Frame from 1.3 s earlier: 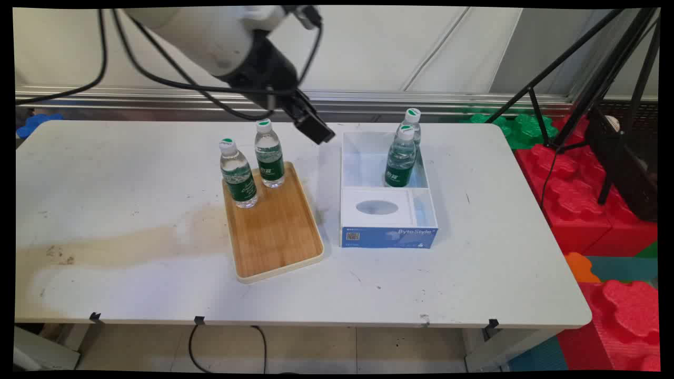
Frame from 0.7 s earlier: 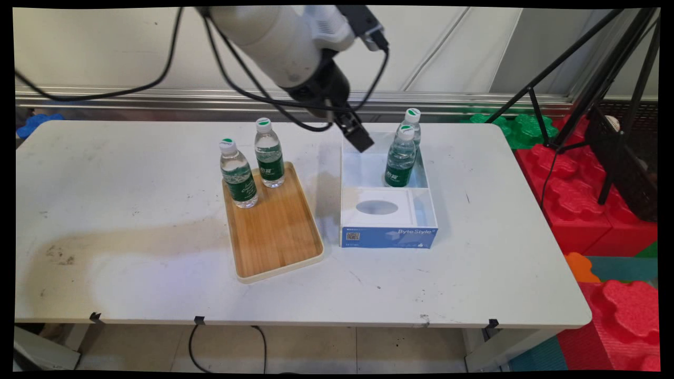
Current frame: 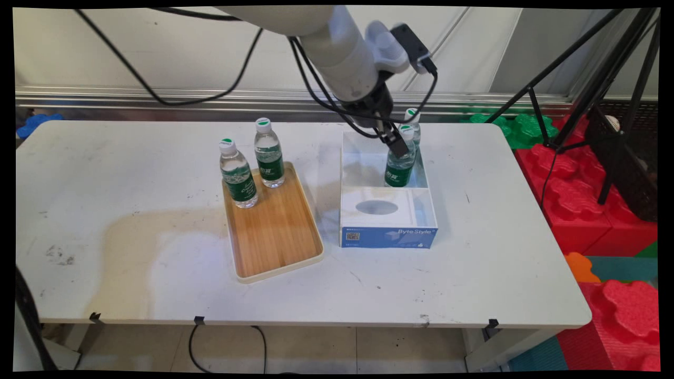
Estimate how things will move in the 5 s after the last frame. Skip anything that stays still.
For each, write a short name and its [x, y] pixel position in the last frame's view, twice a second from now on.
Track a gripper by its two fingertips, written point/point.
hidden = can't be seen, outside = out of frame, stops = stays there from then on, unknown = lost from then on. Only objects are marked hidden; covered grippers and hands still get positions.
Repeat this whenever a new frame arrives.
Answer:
clear water bottle with green label: [400, 161] [400, 161] [400, 161] [396, 152] [389, 137] [383, 122] [342, 131] [293, 145] [275, 178] [272, 205] [288, 215]
black robot gripper: [401, 157]/[405, 145] [412, 164]/[414, 149] [415, 163]/[417, 149] [410, 152]/[412, 140] [403, 136]/[404, 124] [395, 121]/[396, 108] [350, 132]/[354, 119] [294, 150]/[303, 137] [277, 185]/[287, 172] [272, 214]/[283, 201] [287, 226]/[297, 212]

